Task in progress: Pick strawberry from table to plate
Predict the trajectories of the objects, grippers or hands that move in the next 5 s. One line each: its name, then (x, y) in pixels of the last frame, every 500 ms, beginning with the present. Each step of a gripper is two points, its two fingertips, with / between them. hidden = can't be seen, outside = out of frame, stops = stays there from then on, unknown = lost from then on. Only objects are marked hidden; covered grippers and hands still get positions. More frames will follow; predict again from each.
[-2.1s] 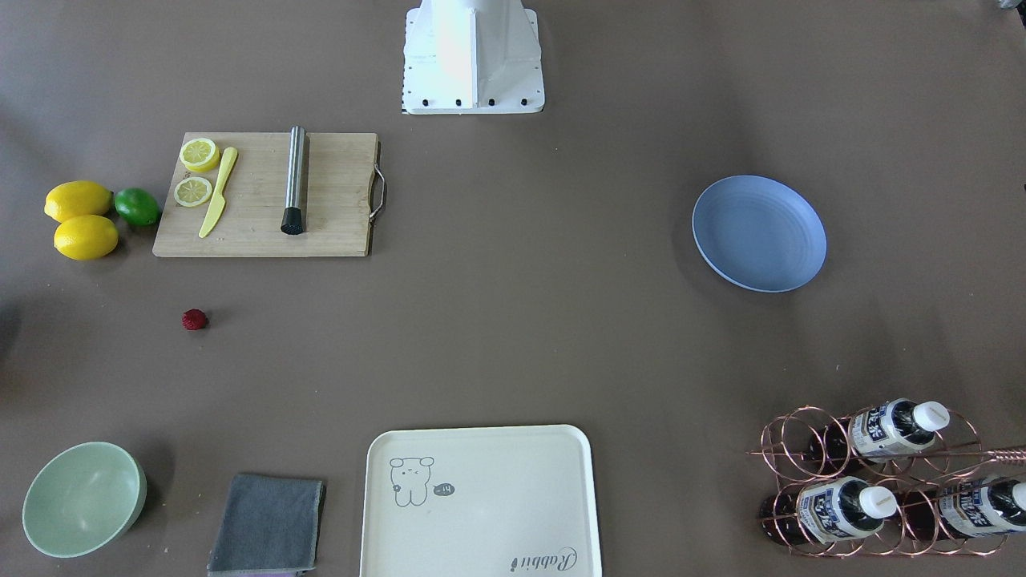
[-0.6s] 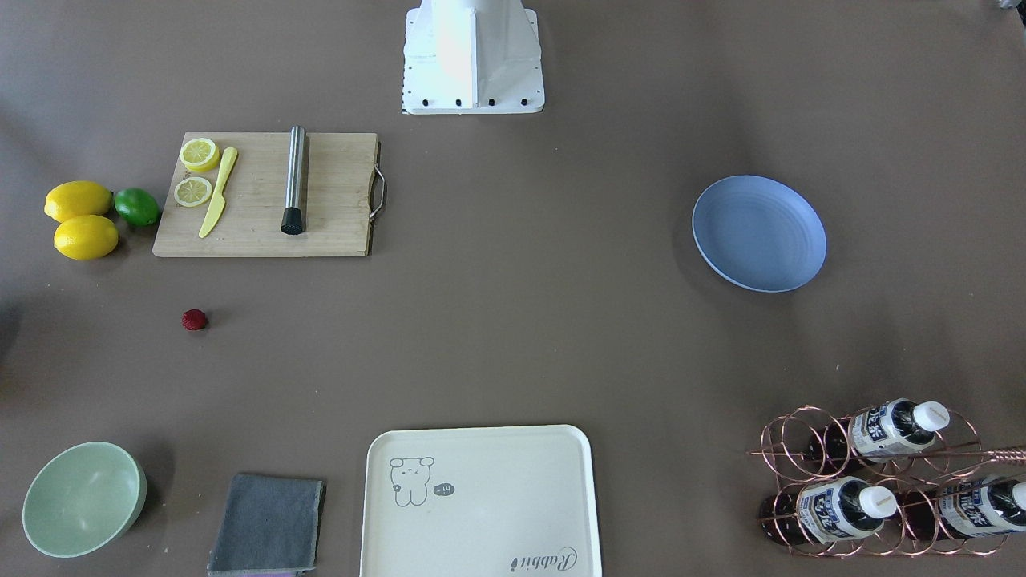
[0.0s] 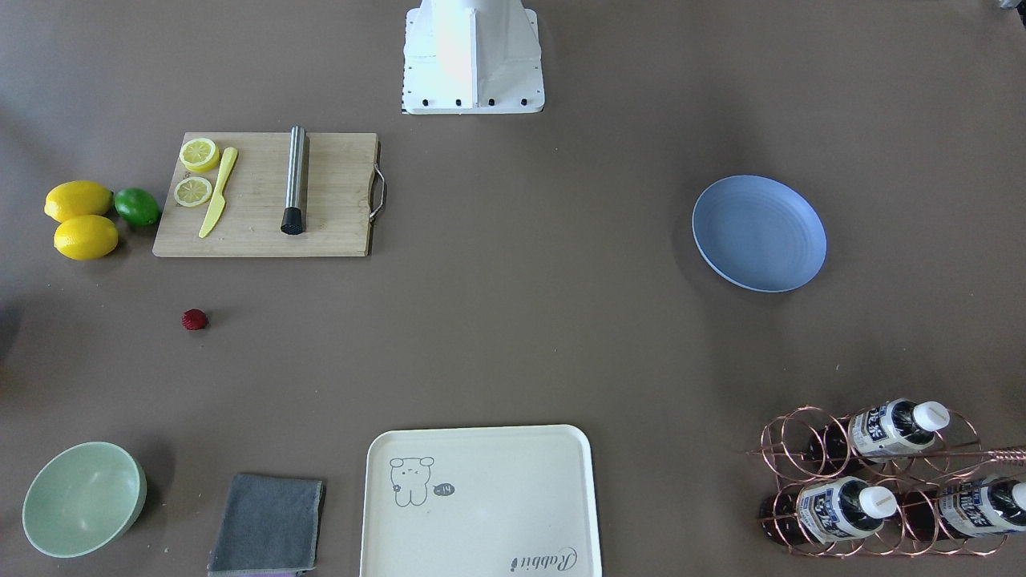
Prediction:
blue plate: (758, 232) (758, 232) (758, 232) (758, 232) (758, 232) (760, 232) (761, 232) (710, 240) (620, 254) (533, 268) (500, 276)
robot's left gripper: outside outside outside outside/(981, 215) (943, 253)/(888, 235) (864, 264)/(817, 249) (833, 260)/(807, 250) (807, 254)/(803, 253) (733, 264)/(730, 262) (601, 280)/(599, 279) (554, 278)/(551, 277)
robot's right gripper: outside outside outside outside (28, 254)/outside (39, 257)/outside (42, 257)/outside (45, 256)/outside (45, 256)/outside (52, 260)/outside (82, 284)/(19, 286)

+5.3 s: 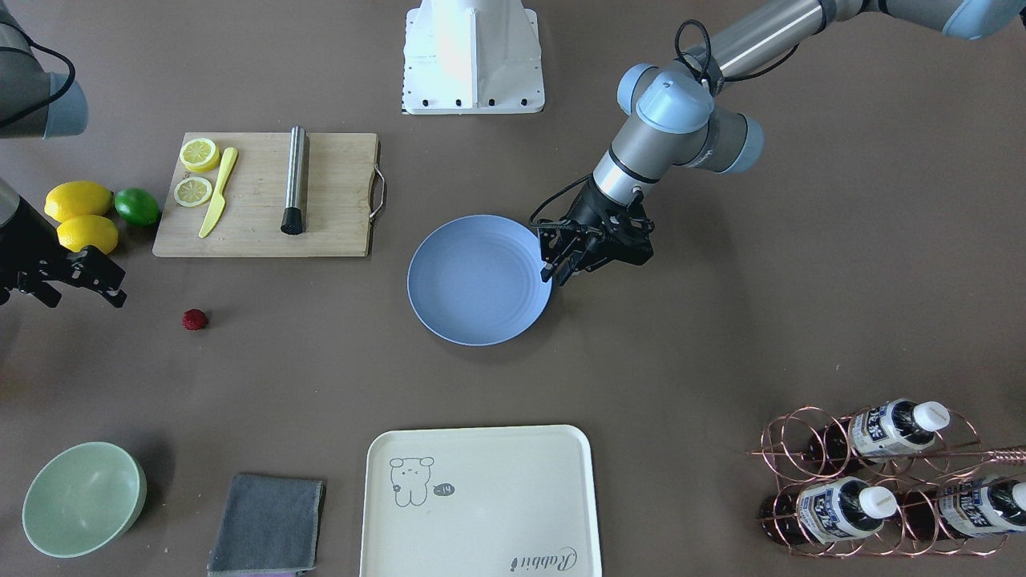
red strawberry: (194, 321) (194, 321) (194, 321) (194, 321) (194, 321) (208, 320) (235, 320) (263, 319) (308, 312) (374, 295) (440, 279)
robot's left gripper: (555, 282)/(548, 280) (700, 288)/(645, 274) (958, 286)/(891, 264) outside/(1012, 233) outside outside outside outside outside outside outside
robot's right gripper: (119, 302)/(59, 302) (171, 312)/(113, 310) (198, 311)/(141, 308) (209, 311)/(153, 309) (217, 312)/(166, 311) (219, 319)/(173, 318) (214, 319)/(194, 318) (279, 323)/(260, 318) (381, 297)/(364, 289) (458, 278)/(442, 269) (488, 276)/(473, 267)

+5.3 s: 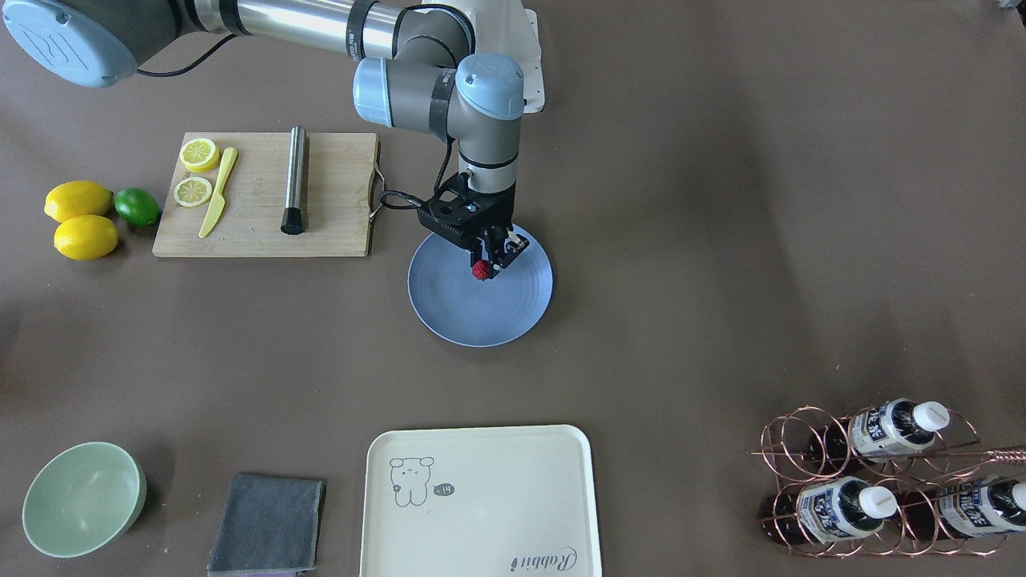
robot's right gripper: (493, 277)/(478, 268) (488, 285)/(472, 275) (489, 296)/(446, 271) (405, 285)/(350, 263) (235, 300)/(166, 290) (16, 273)/outside outside outside outside stops

